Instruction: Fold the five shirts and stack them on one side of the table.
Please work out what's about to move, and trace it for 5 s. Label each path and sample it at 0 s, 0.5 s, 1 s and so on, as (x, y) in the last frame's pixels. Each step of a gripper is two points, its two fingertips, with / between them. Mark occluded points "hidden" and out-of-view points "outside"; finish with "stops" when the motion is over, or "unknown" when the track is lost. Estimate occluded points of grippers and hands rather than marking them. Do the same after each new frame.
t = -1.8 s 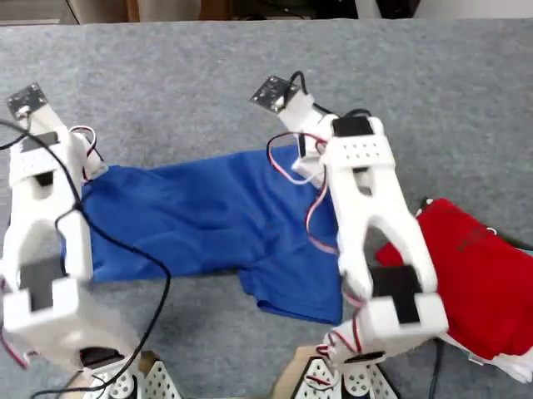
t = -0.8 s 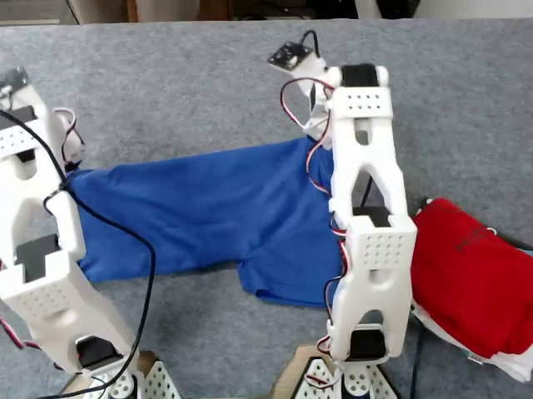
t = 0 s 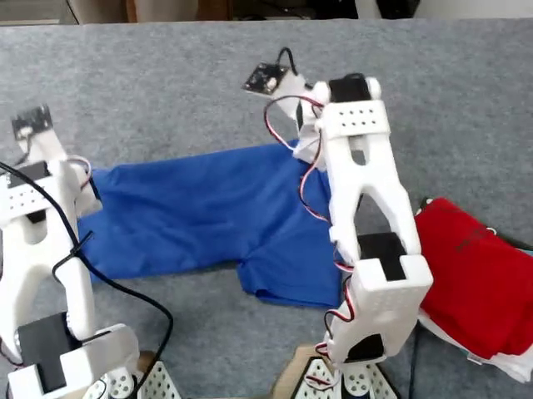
left gripper: (92, 206)/(98, 203) (71, 254)/(77, 250) (72, 264)/(78, 260) (103, 213)/(109, 210) (109, 208)/(115, 206) (106, 219)/(113, 216) (113, 190)/(120, 187) (81, 202)/(88, 199) (68, 209)/(74, 206) (68, 220)/(74, 217) (66, 230)/(72, 226)
right gripper: (311, 165)/(316, 162) (314, 178)/(320, 175) (331, 162)/(337, 158) (279, 156)/(285, 153) (291, 169)/(296, 165) (322, 185)/(328, 182) (317, 169)/(323, 166) (288, 183)/(294, 180) (312, 187)/(318, 183) (314, 234)/(319, 225) (302, 284)/(305, 265)

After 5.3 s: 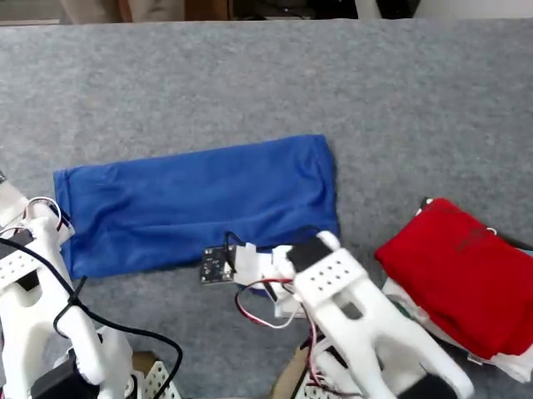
blue shirt: (204, 215) (204, 215) (204, 215) (202, 214) (197, 205) stops
left gripper: (62, 232)/(68, 228) (62, 232)/(68, 228) (62, 232)/(68, 228) (62, 232)/(68, 228) (62, 232)/(69, 226) (66, 232)/(75, 224) (56, 231)/(69, 223) (46, 231)/(63, 223) (37, 238)/(65, 225) (52, 240)/(76, 229) (65, 230)/(72, 227)
right gripper: (290, 305)/(291, 278) (281, 303)/(282, 276) (283, 289)/(285, 278) (282, 271)/(284, 264) (268, 204)/(270, 198) (259, 175)/(261, 167) (280, 189)/(285, 171) (301, 202)/(308, 175) (314, 212)/(323, 179) (315, 214)/(323, 183) (316, 214)/(323, 187)

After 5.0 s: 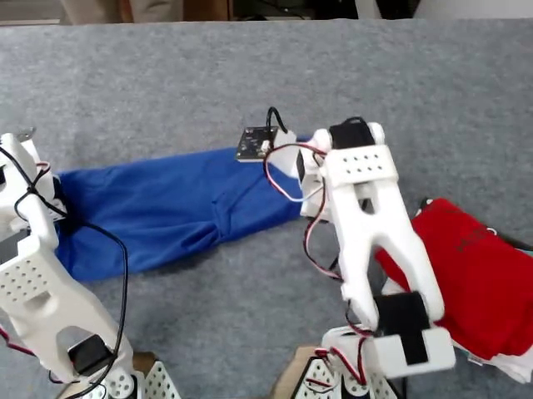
blue shirt: (197, 204) (192, 204) (187, 203) (232, 195) (237, 193) stops
left gripper: (65, 230)/(72, 227) (83, 206)/(90, 203) (102, 182)/(108, 180) (238, 167)/(245, 168) (280, 170)/(286, 170) (234, 133)/(242, 133) (184, 111)/(192, 111) (116, 149)/(123, 147) (106, 162)/(113, 160) stops
right gripper: (316, 214)/(323, 187) (339, 193)/(346, 179) (361, 172)/(369, 170) (389, 161)/(396, 161) (389, 161)/(396, 161) (372, 163)/(380, 161) (345, 162)/(353, 158) (278, 154)/(287, 145) (254, 156)/(262, 149) (259, 165)/(266, 159) (277, 178)/(283, 173)

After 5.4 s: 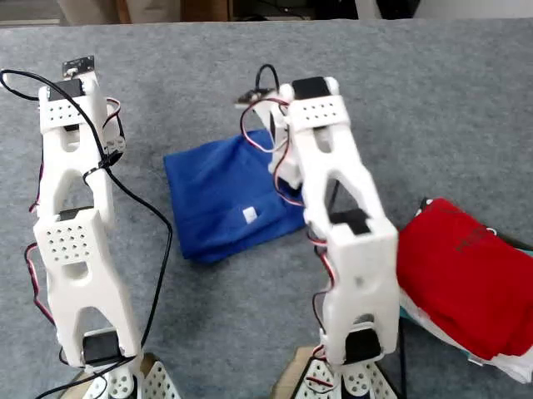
left gripper: (109, 165)/(116, 163) (109, 165)/(116, 163) (109, 165)/(116, 163) (118, 168)/(125, 166) (133, 172)/(139, 170) (147, 176)/(154, 175) (160, 186)/(167, 184) (150, 179)/(175, 176) (141, 170)/(181, 169) (130, 166)/(172, 167) (125, 165)/(166, 166)
right gripper: (291, 188)/(297, 184) (291, 172)/(297, 168) (281, 184)/(287, 181) (279, 184)/(285, 181) (280, 167)/(286, 164) (281, 150)/(286, 146) (293, 144)/(299, 140) (297, 152)/(307, 147) (304, 191)/(325, 184) (293, 198)/(325, 204) (277, 188)/(312, 205)

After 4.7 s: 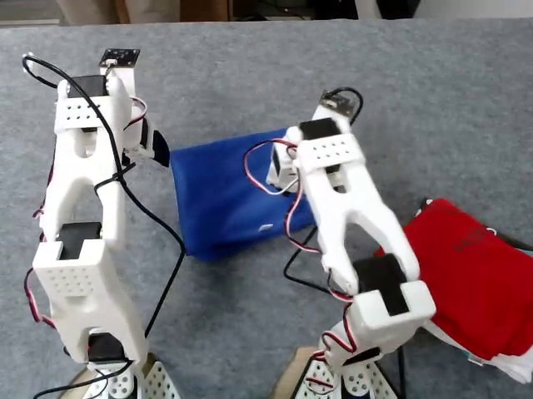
blue shirt: (244, 194) (244, 194) (244, 193) (243, 192) (242, 190) (304, 191) (366, 192) (410, 205) (427, 236) (443, 266) (450, 279)
left gripper: (125, 165)/(166, 166) (135, 167)/(175, 164) (160, 174)/(196, 167) (178, 178)/(201, 174) (185, 173)/(192, 171) (241, 170)/(248, 170) (296, 168)/(303, 168) (335, 166)/(343, 166) (346, 166)/(358, 164) (358, 166)/(374, 161) (279, 123)/(293, 117)
right gripper: (284, 190)/(318, 205) (276, 190)/(310, 207) (274, 193)/(304, 209) (276, 194)/(298, 205) (281, 195)/(289, 199) (349, 204)/(356, 208) (416, 213)/(423, 217) (465, 230)/(472, 236) (487, 260)/(496, 269) (509, 290)/(519, 303) (480, 247)/(491, 256)

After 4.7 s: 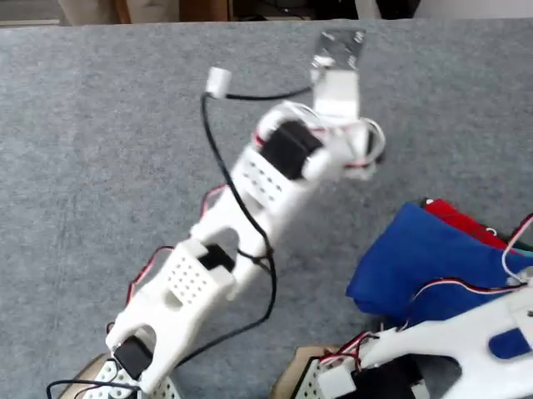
left gripper: (363, 166)/(380, 160) (213, 107)/(228, 101) (130, 161)/(143, 156) (121, 228)/(132, 223) (125, 261)/(135, 256) (130, 294)/(137, 289) (132, 307)/(138, 303) stops
right gripper: (518, 303)/(528, 316) (436, 208)/(446, 211) (379, 175)/(390, 172) (362, 194)/(373, 193) (347, 220)/(357, 218) (332, 246)/(341, 244) (326, 256)/(335, 254) stops

